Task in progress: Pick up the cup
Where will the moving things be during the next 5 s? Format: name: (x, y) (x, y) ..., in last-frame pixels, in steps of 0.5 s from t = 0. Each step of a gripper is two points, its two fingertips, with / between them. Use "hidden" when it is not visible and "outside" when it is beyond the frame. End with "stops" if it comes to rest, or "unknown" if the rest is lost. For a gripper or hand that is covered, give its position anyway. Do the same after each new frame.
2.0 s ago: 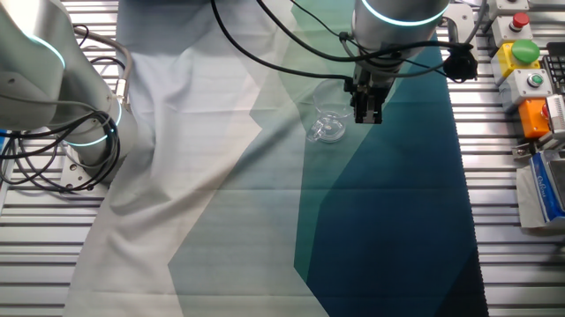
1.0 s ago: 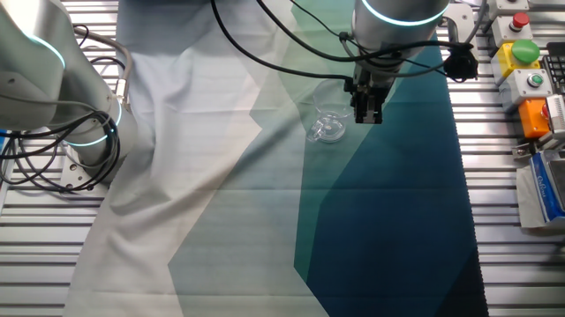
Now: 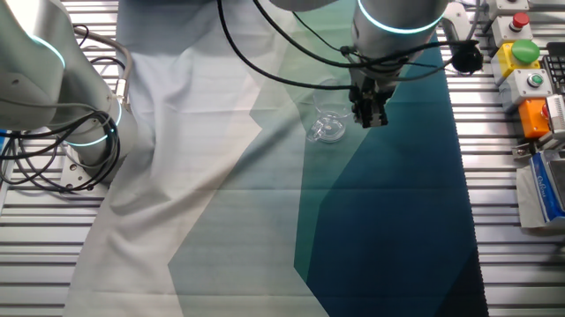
gripper: (359, 119)/(359, 119) (358, 120)/(358, 120) (357, 114)/(360, 119) (353, 107)/(365, 125) (347, 93)/(375, 132) (346, 93)/(375, 133) (343, 95)/(378, 131) (343, 93)/(376, 131) (326, 81)/(356, 118) stops

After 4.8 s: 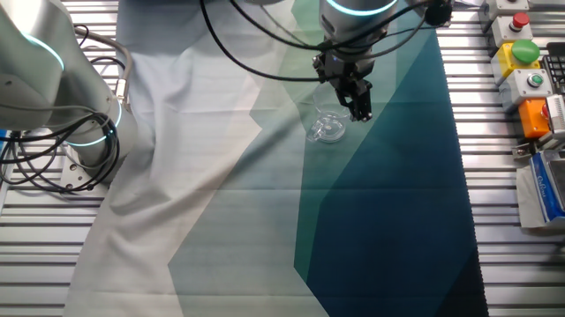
clear plastic cup: (331, 112) (331, 112) (330, 112) (330, 113) (330, 113) (330, 113) (330, 113) (331, 109) (332, 105) (333, 101) (329, 88)
gripper: (325, 82)/(354, 118) (324, 83)/(353, 118) (324, 81)/(352, 116) (324, 81)/(352, 116) (324, 80)/(352, 116) (324, 81)/(352, 117) (323, 82)/(351, 118) (324, 83)/(351, 117) (327, 81)/(353, 115) (327, 68)/(355, 104) (324, 52)/(354, 89)

